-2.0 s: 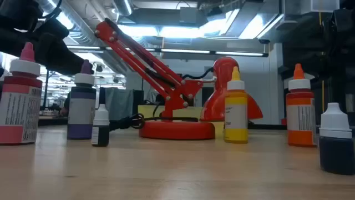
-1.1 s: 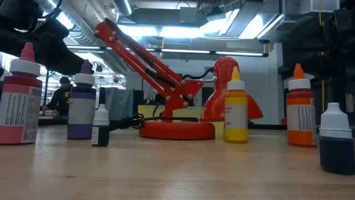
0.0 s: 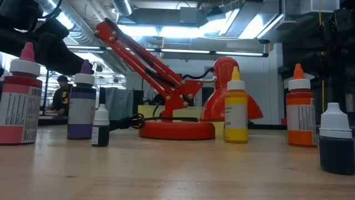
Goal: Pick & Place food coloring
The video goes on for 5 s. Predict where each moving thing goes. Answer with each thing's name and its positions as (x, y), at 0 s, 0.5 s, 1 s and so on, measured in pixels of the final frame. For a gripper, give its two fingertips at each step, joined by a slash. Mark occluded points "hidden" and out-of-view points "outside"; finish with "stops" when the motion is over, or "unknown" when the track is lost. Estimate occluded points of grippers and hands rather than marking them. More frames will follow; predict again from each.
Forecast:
robot's left gripper: (94, 73)/(91, 68) (94, 73)/(91, 68) (94, 73)/(91, 68) (94, 73)/(92, 69) (93, 74)/(94, 65) (87, 42)/(97, 32) (97, 16)/(109, 9) (102, 3)/outside (67, 6)/outside (26, 8)/outside outside

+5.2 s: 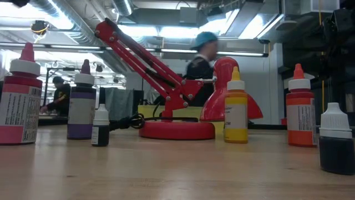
small dark food coloring bottle: hidden hidden hidden hidden hidden hidden hidden (82, 11) (131, 3) (160, 23) (174, 42)
robot's left gripper: outside outside outside outside outside outside outside (86, 5)/(87, 0) (129, 2)/outside (165, 18)/(167, 15) (173, 60)/(175, 59)

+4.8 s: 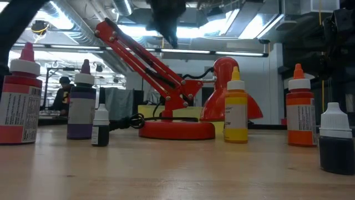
robot's left gripper: (174, 45)/(176, 44) (167, 79)/(168, 79) (166, 96)/(167, 96) (158, 108)/(160, 109) (154, 119)/(156, 119) (155, 120)/(157, 121) (155, 123)/(157, 124) (153, 125)/(156, 126) (154, 120)/(160, 121) (156, 91)/(163, 91) (144, 30)/(149, 23)

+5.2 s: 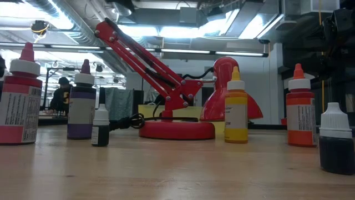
robot's left gripper: (134, 11)/(137, 1) outside outside outside outside outside outside outside outside outside outside

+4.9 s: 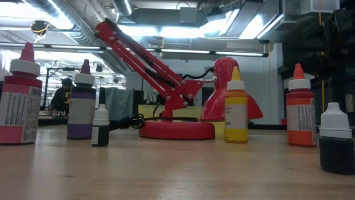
robot's left gripper: outside outside outside outside (168, 53)/(169, 52) (167, 76)/(168, 75) (167, 84)/(168, 84) (163, 86)/(164, 85) (166, 100)/(167, 100) (168, 103)/(169, 103) (172, 106)/(173, 106)

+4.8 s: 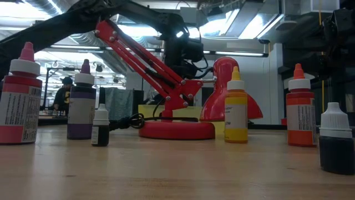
robot's left gripper: (170, 103)/(171, 103) (172, 109)/(172, 109) (176, 114)/(177, 114) (180, 120)/(181, 120) (179, 118)/(182, 118) (176, 94)/(179, 93) (164, 32)/(167, 27) (146, 22)/(148, 16) (148, 16)/(148, 9) outside outside

